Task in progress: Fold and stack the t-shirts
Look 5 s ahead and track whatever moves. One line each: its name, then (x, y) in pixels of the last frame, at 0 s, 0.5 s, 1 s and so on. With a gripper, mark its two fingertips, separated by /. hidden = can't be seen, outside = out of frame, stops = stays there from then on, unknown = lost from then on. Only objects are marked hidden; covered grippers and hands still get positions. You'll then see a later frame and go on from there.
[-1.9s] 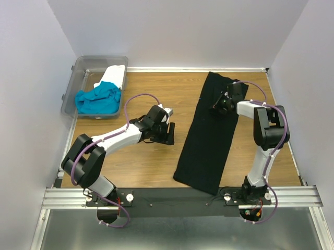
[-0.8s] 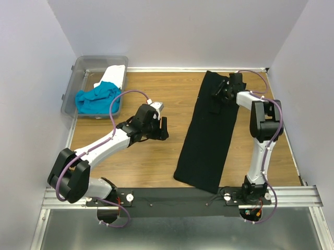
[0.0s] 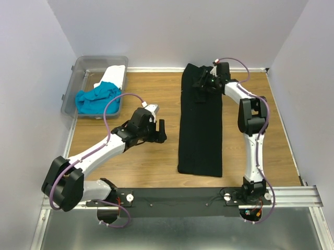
black t-shirt: (201, 121) (201, 121) (201, 121) (201, 121) (201, 121) (201, 122) (200, 124) (200, 117) (200, 109) (200, 107) (200, 106)
robot's left gripper: (152, 135)/(166, 137) (152, 147)/(165, 149) (168, 164)/(181, 166) (176, 169)/(186, 171) (178, 170)/(184, 171) (180, 170)/(181, 171) (174, 174)/(175, 174) (177, 157)/(178, 157) (177, 124)/(178, 124) (180, 114)/(181, 114) (181, 111)/(182, 111)
robot's right gripper: (193, 85)/(200, 89) (210, 103)/(222, 109) (219, 160)/(232, 166) (218, 169)/(227, 175) (216, 169)/(224, 174) (219, 174)/(220, 174) (222, 175)/(222, 175) (222, 158)/(222, 158) (219, 126)/(219, 126) (221, 119)/(221, 119) (222, 117)/(222, 117)

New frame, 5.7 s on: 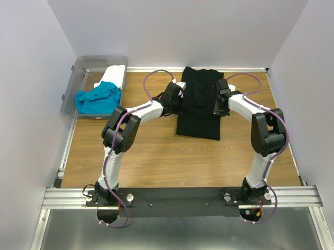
robot's left gripper: (180, 110)/(181, 110) (172, 109)/(182, 111) (184, 120)/(184, 120) (185, 131)/(185, 131) (182, 136)/(182, 136) (186, 112)/(186, 112) (184, 112)/(184, 112) (177, 115)/(177, 115) (178, 141)/(178, 141) (174, 143)/(174, 143) (181, 130)/(181, 130)
robot's right gripper: (221, 115)/(221, 115) (217, 112)/(222, 113) (204, 112)/(205, 112) (199, 118)/(199, 118) (206, 94)/(206, 94) (207, 102)/(207, 102) (214, 112)/(214, 112) (219, 109)/(219, 109) (206, 146)/(206, 146) (209, 143)/(209, 143) (209, 140)/(209, 140)

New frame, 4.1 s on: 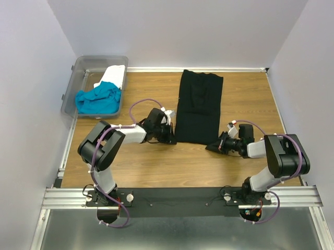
black t-shirt: (199, 109) (199, 109) (196, 111) (190, 116) (185, 120) stops
robot's left gripper: (177, 142)/(177, 142) (174, 144)/(174, 144) (180, 133)/(180, 133) (175, 142)/(175, 142) (158, 149)/(169, 149) (145, 143)/(160, 143) (142, 144)/(157, 145) (143, 146)/(158, 147) (147, 151)/(161, 152) (155, 153)/(167, 154) (157, 154)/(167, 155)
robot's right gripper: (207, 148)/(207, 148) (209, 138)/(209, 138) (211, 140)/(211, 140) (215, 144)/(215, 144) (218, 147)/(220, 149) (201, 156)/(211, 159) (198, 157)/(206, 159) (200, 159)/(203, 160) (200, 159)/(200, 159) stops

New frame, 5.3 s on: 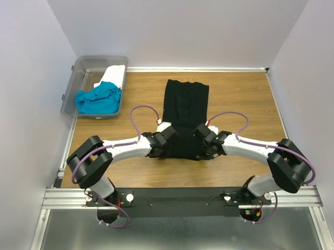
black t-shirt: (184, 121) (184, 132) (183, 138) (184, 127) (180, 117) (178, 112) stops
robot's left gripper: (158, 155)/(167, 156) (168, 157)/(168, 157) (170, 182)/(170, 182) (166, 140)/(166, 140) (161, 114)/(161, 114) (161, 109)/(161, 109) (160, 113)/(160, 113) (158, 114)/(158, 114) (152, 117)/(159, 114) (146, 95)/(157, 93) (154, 105)/(159, 104)
robot's right gripper: (200, 158)/(200, 158) (202, 160)/(202, 160) (211, 168)/(211, 168) (208, 129)/(208, 129) (200, 105)/(200, 105) (195, 101)/(195, 101) (193, 104)/(193, 104) (192, 103)/(192, 103) (190, 102)/(193, 102) (192, 95)/(201, 95) (201, 118)/(210, 119)

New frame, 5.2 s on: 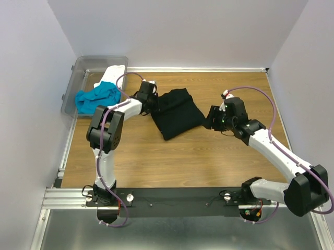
black t-shirt: (177, 113) (200, 136) (202, 139) stops
robot's left gripper: (156, 110)/(161, 110) (188, 154)/(193, 153) (183, 139)/(188, 138) (185, 139)/(188, 138) (187, 140)/(189, 139) (187, 142)/(188, 141) stops
robot's right gripper: (202, 123)/(211, 124) (199, 128)/(208, 129) (191, 133)/(201, 133) (190, 137)/(197, 136) (190, 138)/(197, 136) (189, 136)/(197, 134) (189, 137)/(198, 135) (193, 136)/(193, 136) (193, 134)/(193, 134) (190, 135)/(190, 135) (186, 140)/(186, 140)

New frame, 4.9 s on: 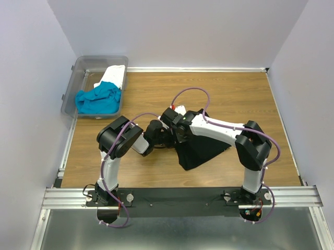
black t-shirt: (200, 140) (199, 141) (198, 142) (198, 143) (197, 143) (197, 143) (196, 141) (189, 130) (189, 131) (186, 132) (186, 133)
robot's left gripper: (187, 142)/(188, 142) (187, 143)/(187, 143) (186, 144)/(187, 144) (184, 144)/(185, 143) (174, 145)/(179, 142) (181, 134)/(187, 132) (183, 158)/(184, 157) (172, 129)/(177, 128) (173, 143)/(174, 143) (171, 138)/(173, 138) (176, 110)/(178, 110)
robot's right gripper: (186, 139)/(186, 139) (183, 140)/(183, 140) (180, 142)/(180, 142) (173, 140)/(183, 139) (184, 139)/(195, 139) (209, 134)/(217, 136) (215, 140)/(220, 142) (207, 138)/(211, 140) (203, 143)/(206, 145) (205, 132)/(207, 133) (198, 106)/(199, 108)

